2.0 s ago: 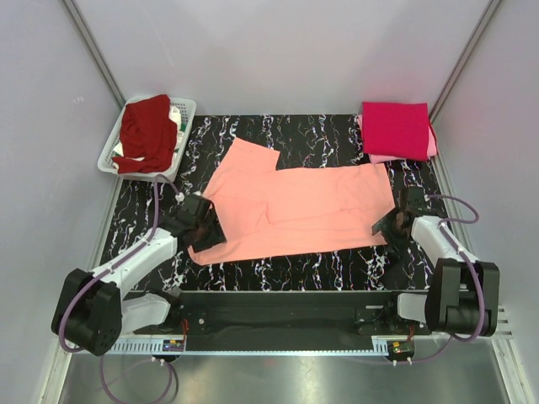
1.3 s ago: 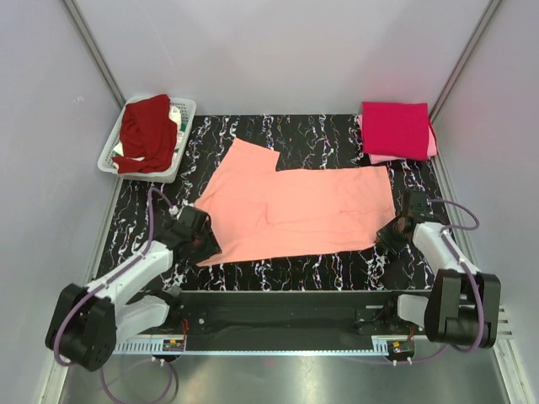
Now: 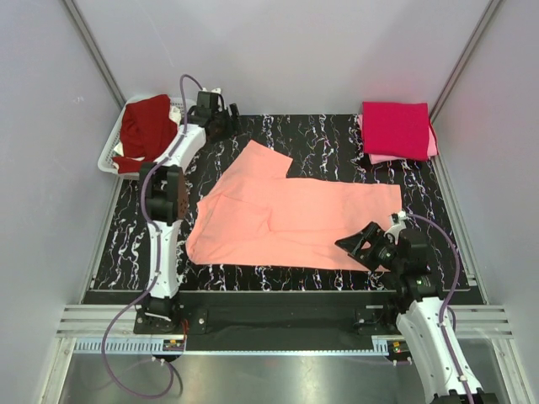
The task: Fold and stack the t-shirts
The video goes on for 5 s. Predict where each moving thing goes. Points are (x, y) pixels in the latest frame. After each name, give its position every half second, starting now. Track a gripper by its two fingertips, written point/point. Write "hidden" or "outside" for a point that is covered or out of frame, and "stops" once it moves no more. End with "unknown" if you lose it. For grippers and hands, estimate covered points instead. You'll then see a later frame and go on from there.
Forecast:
robot's left gripper: (228, 138)/(245, 132) (239, 143)/(252, 136) (248, 147)/(255, 142) (254, 149)/(254, 149) (235, 153)/(235, 153) (218, 150)/(218, 150) stops
robot's right gripper: (336, 243)/(348, 254) (333, 240)/(343, 250) (332, 239)/(343, 250) (332, 239)/(342, 250) (340, 214)/(354, 228) (369, 165)/(383, 178) (377, 170)/(387, 179) (378, 167)/(385, 174) (377, 169)/(377, 169) (377, 174)/(377, 174) (385, 155)/(385, 155)

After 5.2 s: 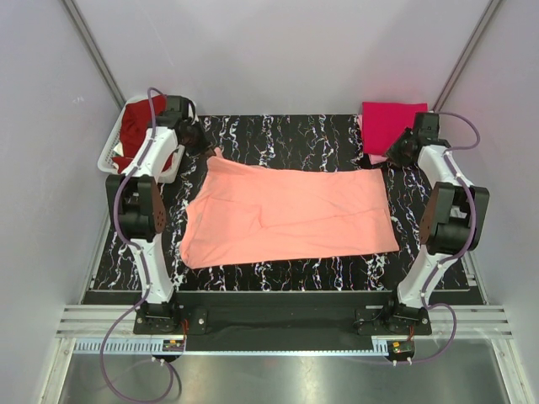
salmon t-shirt: (283, 215) (284, 215) (284, 215) (284, 215) (284, 215) (285, 219) (285, 227) (286, 230) (286, 231) (286, 231) (268, 230)
robot's left gripper: (214, 154)/(214, 154) (217, 166)/(217, 166) (219, 167)/(219, 167) (217, 167)/(217, 167) (215, 168)/(215, 168) (210, 183)/(210, 183) (202, 205)/(202, 205) (199, 217)/(199, 217) (190, 232)/(203, 226) (203, 230)/(215, 226) (218, 198)/(227, 193)
robot's right gripper: (383, 156)/(387, 159) (375, 169)/(386, 178) (371, 169)/(380, 174) (378, 172)/(378, 172) (376, 176)/(376, 176) (380, 182)/(380, 182) (384, 196)/(384, 196) (388, 207)/(388, 207) (378, 211)/(401, 224) (358, 202)/(374, 211) (336, 234)/(349, 240)

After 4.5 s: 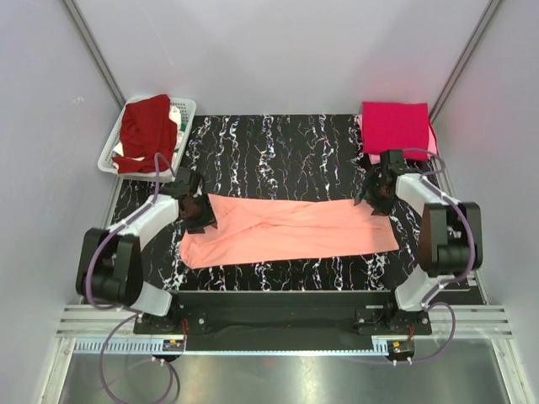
salmon t-shirt: (286, 231) (267, 230) (256, 234) (254, 236) (254, 236) (259, 230) (270, 216) (274, 204) stops
robot's left gripper: (204, 231)/(215, 226) (220, 194)/(229, 190) (277, 151)/(299, 146) (215, 182)/(241, 176) (203, 238)/(228, 231) (219, 234)/(233, 230) (243, 196)/(243, 196) (226, 202)/(241, 197) (238, 251)/(253, 250) (252, 272)/(265, 272) (253, 273)/(253, 273)
robot's right gripper: (356, 204)/(372, 213) (331, 238)/(344, 245) (253, 254)/(274, 252) (286, 196)/(304, 199) (269, 184)/(283, 187) (275, 183)/(275, 183) (302, 157)/(302, 157) (302, 153)/(315, 160) (305, 226)/(318, 230) (304, 258)/(314, 259) (319, 261)/(319, 261)

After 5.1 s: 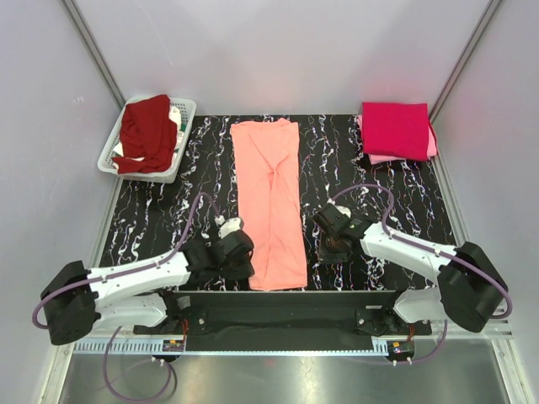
salmon t-shirt: (270, 203) (270, 204) (270, 206) (271, 211) (273, 214) (275, 217) (277, 220) (277, 221) (274, 219) (272, 207) (271, 193)
robot's left gripper: (248, 272)/(253, 271) (239, 281)/(253, 279) (257, 281)/(257, 281) (256, 288)/(256, 288) (256, 291)/(256, 291) (248, 294)/(251, 294) (244, 297)/(265, 294) (272, 297)/(272, 297) (254, 292)/(254, 292) (246, 261)/(246, 261) (244, 217)/(244, 217)
robot's right gripper: (322, 262)/(322, 262) (301, 274)/(315, 276) (302, 278)/(302, 278) (311, 279)/(311, 279) (318, 284)/(318, 284) (322, 285)/(322, 285) (325, 291)/(325, 291) (324, 292)/(324, 292) (324, 290)/(324, 290) (311, 254)/(311, 254) (308, 200)/(308, 200)

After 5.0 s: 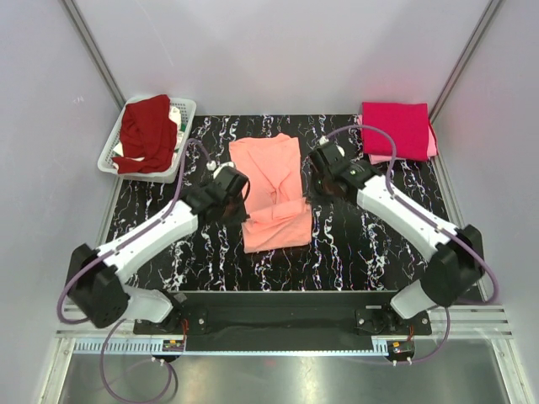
salmon t-shirt: (271, 193) (271, 190) (271, 190) (271, 190) (271, 189) (270, 188) (270, 188) (270, 188) (269, 187) (268, 195) (276, 223)
robot's left gripper: (244, 219)/(244, 219) (240, 198)/(241, 198) (235, 185)/(246, 182) (228, 189)/(238, 186) (245, 210)/(252, 208) (235, 178)/(247, 174) (218, 228)/(235, 222) (226, 243)/(242, 235) (239, 237)/(251, 230) (248, 240)/(248, 240) (243, 267)/(243, 267)
robot's right gripper: (309, 202)/(309, 202) (302, 186)/(302, 186) (292, 172)/(308, 175) (304, 184)/(317, 187) (298, 198)/(301, 199) (293, 165)/(306, 169) (306, 219)/(325, 226) (303, 230)/(309, 233) (301, 229)/(302, 230) (304, 234)/(304, 234) (309, 267)/(309, 267)

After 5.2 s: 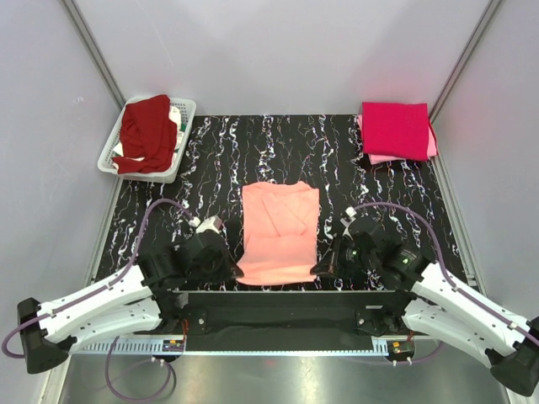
salmon t-shirt: (280, 233) (282, 226) (284, 236) (284, 227) (283, 221) (284, 216) (285, 212) stops
robot's left gripper: (241, 272)/(241, 272) (244, 249)/(246, 249) (245, 270)/(247, 269) (249, 250)/(250, 250) (244, 218)/(245, 218) (246, 190)/(248, 189) (241, 180)/(254, 175) (247, 197)/(258, 194) (256, 204)/(266, 202) (246, 193)/(258, 192) (225, 203)/(239, 201)
robot's right gripper: (312, 272)/(312, 272) (318, 259)/(318, 259) (323, 275)/(323, 275) (320, 256)/(320, 256) (315, 222)/(315, 222) (313, 198)/(313, 198) (312, 166)/(332, 180) (314, 205)/(315, 206) (302, 211)/(308, 216) (310, 188)/(328, 198) (312, 198)/(328, 209)

